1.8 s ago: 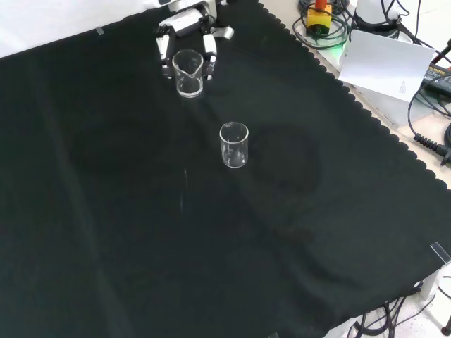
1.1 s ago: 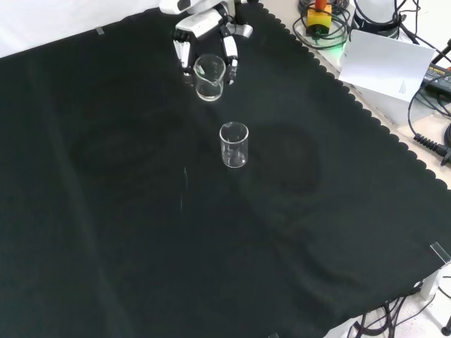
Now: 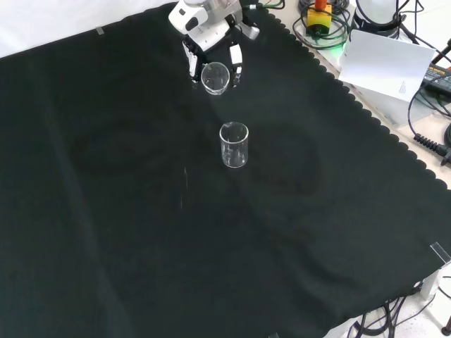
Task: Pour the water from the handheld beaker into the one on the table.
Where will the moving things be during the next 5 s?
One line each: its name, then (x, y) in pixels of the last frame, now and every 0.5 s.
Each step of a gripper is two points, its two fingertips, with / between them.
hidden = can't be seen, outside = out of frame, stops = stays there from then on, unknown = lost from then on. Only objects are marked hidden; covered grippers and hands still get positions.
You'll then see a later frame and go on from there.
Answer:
clear glass beaker: (215, 78) (218, 84) (220, 93) (222, 100) (223, 103) (225, 105) (225, 104) (225, 104) (228, 105) stops
white and black robot gripper: (195, 87)/(235, 85) (198, 94)/(237, 92) (200, 103)/(239, 99) (201, 110)/(241, 104) (202, 114)/(243, 105) (205, 116)/(246, 106) (205, 117)/(246, 106) (205, 118)/(247, 107) (207, 120)/(249, 108) stops

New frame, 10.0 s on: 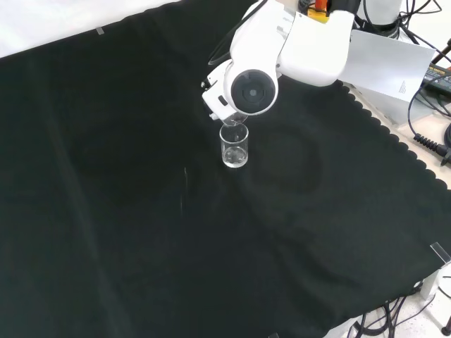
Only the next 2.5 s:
white and black robot gripper: (211, 118)/(254, 106) (213, 119)/(255, 106) (214, 118)/(257, 105) (213, 113)/(256, 102) (211, 109)/(254, 99) (209, 108)/(252, 99)

